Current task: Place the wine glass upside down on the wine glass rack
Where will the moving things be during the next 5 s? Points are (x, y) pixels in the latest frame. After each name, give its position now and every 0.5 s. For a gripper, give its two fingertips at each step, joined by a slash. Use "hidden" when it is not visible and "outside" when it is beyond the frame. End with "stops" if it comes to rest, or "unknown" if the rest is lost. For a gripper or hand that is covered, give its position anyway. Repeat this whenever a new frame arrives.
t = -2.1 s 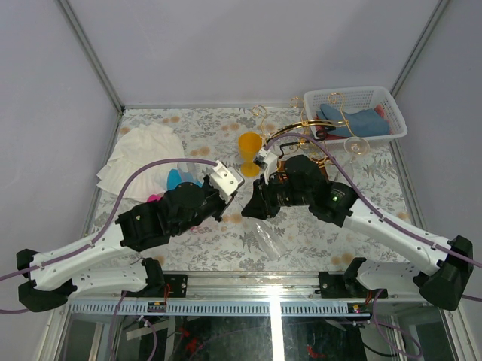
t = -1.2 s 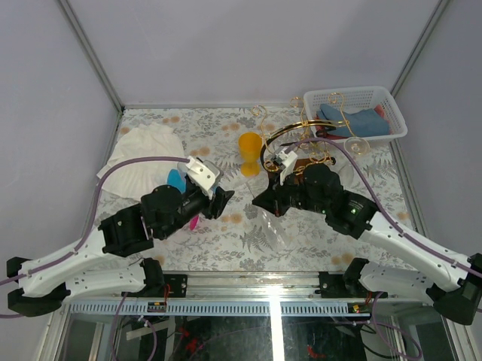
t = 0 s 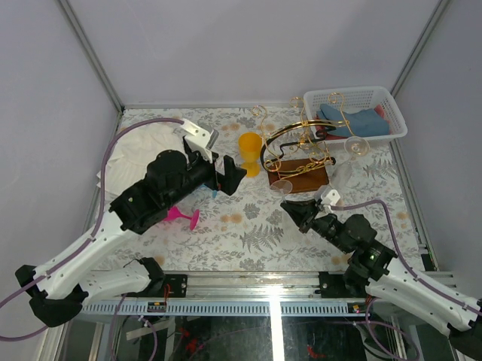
ribbed clear wine glass: (288, 220) (295, 213) (295, 204) (296, 186) (298, 176) (303, 172) (307, 170) (308, 174) stops
robot's left gripper: (220, 155)/(246, 170) (225, 154)/(252, 168) (218, 149)/(246, 160) (220, 159)/(246, 174) (212, 160)/(238, 174) (211, 159)/(237, 173) (211, 159)/(236, 173) (212, 159)/(236, 173) (212, 159)/(236, 172) (209, 158)/(234, 171) (194, 153)/(222, 163)
robot's right gripper: (282, 202)/(282, 202) (291, 194)/(291, 194) (292, 186)/(292, 186) (298, 168)/(298, 168) (300, 162)/(300, 162) (306, 156)/(306, 156) (312, 154)/(312, 154) (320, 157)/(320, 157) (313, 166)/(313, 166) (307, 168)/(311, 167) (301, 178)/(323, 171)

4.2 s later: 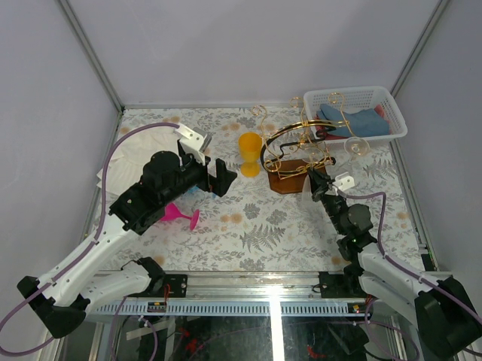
robot's left gripper: (212, 159)/(236, 173) (206, 156)/(232, 169) (185, 151)/(214, 158) (174, 149)/(204, 151) (168, 148)/(197, 148) (164, 148)/(193, 146) (158, 148)/(186, 145) stops
robot's right gripper: (309, 168)/(310, 167) (306, 171)/(314, 168) (304, 182)/(329, 176) (304, 198)/(327, 192) (298, 203)/(319, 196) (254, 221)/(274, 206) (219, 204)/(239, 187) (198, 198)/(217, 181) (186, 187)/(205, 170) (181, 182)/(199, 166) (184, 178)/(197, 167)

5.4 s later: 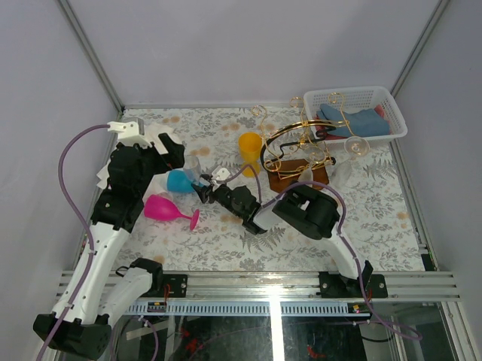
smooth clear wine glass: (196, 179) (196, 179) (196, 178) (201, 183) (208, 191) (226, 187) (247, 181) (238, 173) (230, 166) (234, 166) (240, 166)
blue plastic wine glass: (189, 183) (189, 183) (189, 183) (190, 183) (193, 183) (193, 187) (192, 192) stops
robot's left gripper: (155, 150)/(182, 145) (153, 149)/(180, 144) (153, 149)/(180, 144) (152, 149)/(179, 143) (151, 150)/(178, 143) (159, 156)/(183, 149) (184, 175)/(201, 174) (199, 184)/(208, 183) (211, 186)/(215, 186) (217, 183)/(217, 183) (214, 183)/(214, 183)
robot's right gripper: (192, 183)/(201, 174) (189, 183)/(204, 167) (180, 175)/(193, 162) (186, 176)/(197, 165) (195, 191)/(204, 178) (213, 201)/(223, 187) (229, 181)/(242, 167) (217, 167)/(230, 153) (210, 165)/(223, 150) (215, 165)/(227, 151) (229, 177)/(251, 154)

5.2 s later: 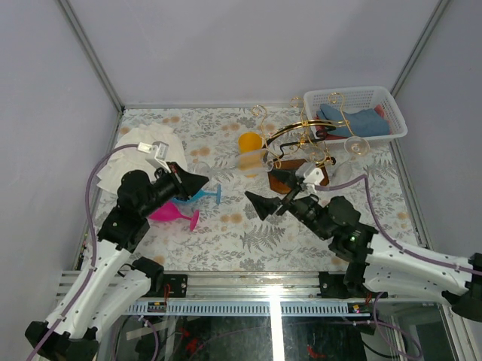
smooth clear wine glass: (240, 165) (243, 182) (256, 214) (268, 237) (270, 249) (270, 248) (266, 238) (261, 225) (256, 203) (262, 188) (268, 182)
robot's left gripper: (208, 178)/(209, 178) (202, 180)/(203, 180) (222, 201)/(222, 202) (237, 212)/(237, 212) (240, 214)/(241, 215) (239, 214)/(241, 216) (228, 194)/(243, 211) (200, 158)/(227, 169) (188, 161)/(217, 167) stops
robot's right gripper: (246, 191)/(268, 170) (293, 199)/(317, 177) (278, 219)/(298, 196) (261, 240)/(273, 225) (252, 237)/(255, 233) (251, 231)/(252, 229) (257, 228)/(258, 227) (252, 212)/(254, 211) (250, 186)/(251, 184) (256, 167)/(258, 166) (264, 163)/(266, 162)

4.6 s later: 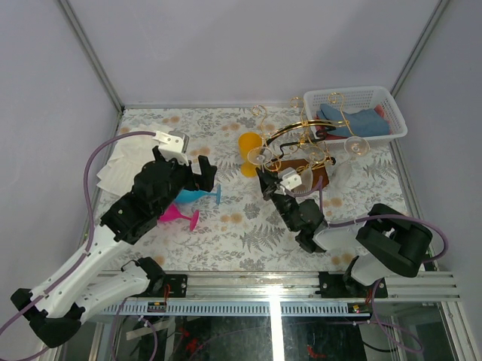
smooth clear wine glass: (264, 184) (269, 181) (273, 180) (275, 183) (270, 185) (271, 187) (270, 186) (270, 187) (264, 188) (260, 187) (260, 187)
clear champagne flute: (348, 165) (348, 165) (348, 165) (348, 165) (345, 171) (344, 171) stops
robot's right gripper: (258, 166)/(260, 165) (266, 162)/(268, 161) (270, 163)/(272, 163) (271, 168)/(273, 167) (266, 170)/(267, 169) (266, 173)/(268, 172) (265, 172)/(267, 171) (266, 172)/(268, 171) (257, 176)/(259, 175) (255, 177)/(263, 172) (253, 193)/(274, 176)

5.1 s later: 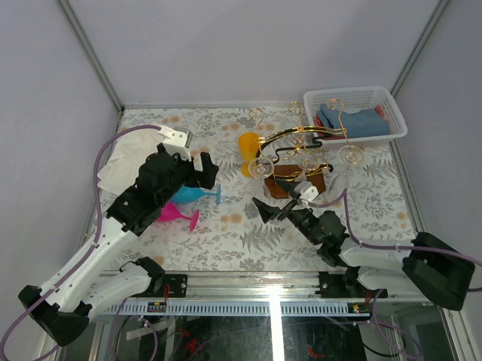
robot's right gripper: (253, 197)/(274, 179) (261, 221)/(279, 204) (263, 235)/(284, 221) (271, 236)/(293, 223) (264, 217)/(289, 206) (275, 169)/(306, 164) (282, 137)/(313, 141) (271, 126)/(298, 141) (267, 125)/(286, 141) (268, 131)/(283, 146) (275, 133)/(284, 142)

